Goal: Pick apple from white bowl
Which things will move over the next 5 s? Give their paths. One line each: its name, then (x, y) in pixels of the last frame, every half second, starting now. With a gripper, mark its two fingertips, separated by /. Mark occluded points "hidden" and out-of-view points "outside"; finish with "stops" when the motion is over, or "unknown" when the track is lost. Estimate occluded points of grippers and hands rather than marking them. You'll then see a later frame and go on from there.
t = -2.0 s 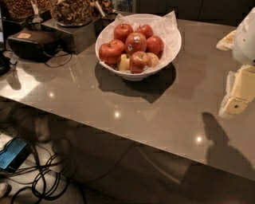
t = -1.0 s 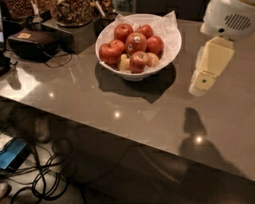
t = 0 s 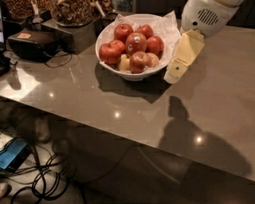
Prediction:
robot gripper with yellow fingers: (170, 81)/(182, 30) (167, 79)/(180, 30) (156, 75)/(172, 29) (147, 71)/(165, 29) (142, 68)/(161, 29) (140, 67)/(157, 30) (139, 66)/(155, 32) (139, 68)/(155, 36) (139, 70)/(154, 40) (138, 71)/(152, 43) (135, 71)/(150, 45)

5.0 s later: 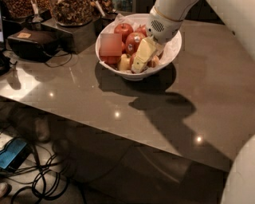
robot gripper with yellow fingers: (135, 71)/(150, 45) (135, 71)/(150, 46) (136, 69)/(149, 50) (137, 70)/(149, 56) (137, 72)/(149, 60) (139, 72)/(148, 61) (140, 71)/(148, 62) (140, 70)/(148, 61) (141, 67)/(148, 60) (148, 58)/(150, 56) (147, 56)/(149, 54)

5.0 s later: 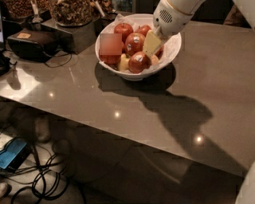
robot gripper with yellow fingers: (147, 56)/(149, 54) (145, 57)/(150, 52) (139, 60)/(151, 49) (133, 61)/(153, 42) (132, 62)/(152, 42) (134, 62)/(152, 45) (137, 62)/(150, 51) (137, 62)/(149, 52) (137, 63)/(148, 53) (136, 64)/(147, 55) (136, 65)/(147, 55)

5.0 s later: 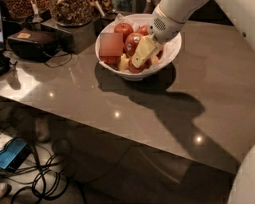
red apple with sticker: (140, 62) (140, 62) (140, 62) (140, 62) (139, 63) (139, 63) (139, 63) (139, 61) (140, 57) (139, 50) (138, 39)
robot gripper with yellow fingers: (136, 65)/(147, 55) (135, 67)/(147, 56) (137, 67)/(147, 57) (136, 69)/(147, 58) (135, 71)/(147, 59) (135, 71)/(147, 59) (135, 71)/(147, 59) (135, 70)/(146, 58) (135, 65)/(146, 53) (134, 60)/(146, 46) (133, 51)/(145, 37)

